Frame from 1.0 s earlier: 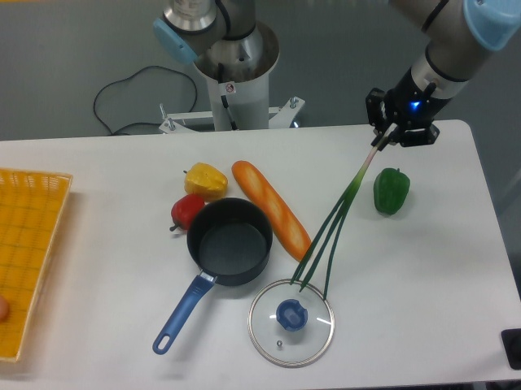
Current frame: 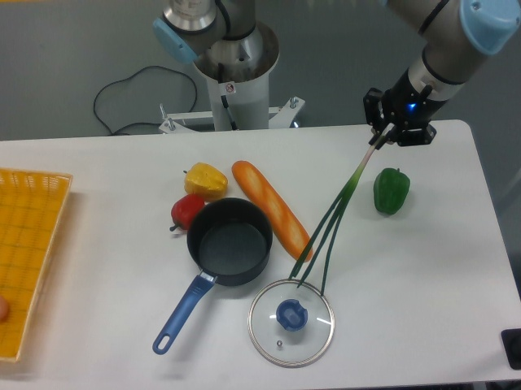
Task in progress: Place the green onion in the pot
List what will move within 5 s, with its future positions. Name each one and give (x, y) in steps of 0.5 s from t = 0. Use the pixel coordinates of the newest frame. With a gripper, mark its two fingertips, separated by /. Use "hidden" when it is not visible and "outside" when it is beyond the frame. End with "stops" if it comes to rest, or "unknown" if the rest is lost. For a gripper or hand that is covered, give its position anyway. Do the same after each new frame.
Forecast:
green onion: (339, 208) (326, 205) (303, 197) (293, 198) (282, 197) (267, 192) (262, 188) (258, 186) (256, 191) (253, 202) (252, 210)
gripper: (378, 145)/(373, 141) (367, 142)/(362, 138) (346, 137)/(341, 133) (341, 135)/(336, 131) (328, 130)/(324, 126) (311, 131)/(307, 127) (305, 128)/(301, 124) (308, 126)/(304, 122) (299, 134)/(294, 130) (297, 144)/(293, 140) (295, 154)/(289, 150)

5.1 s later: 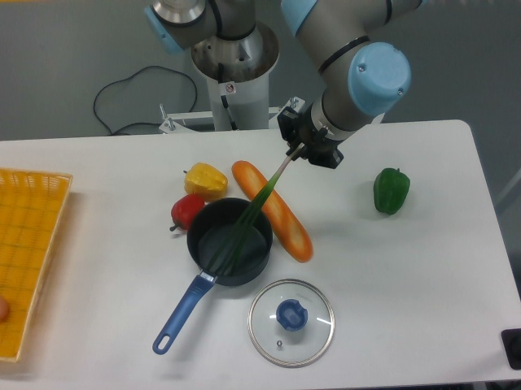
green onion: (252, 212) (252, 214) (252, 216) (255, 217) (260, 217) (260, 217) (256, 220) (254, 223) stops
gripper: (296, 157)/(291, 152) (295, 160)/(290, 155) (295, 169)/(289, 163) (301, 165)/(295, 160) (306, 162)/(300, 157) (304, 164)/(298, 159) (300, 167)/(294, 162) (295, 175)/(289, 170) (294, 177)/(288, 172) (297, 179)/(285, 169) (308, 187)/(278, 162)

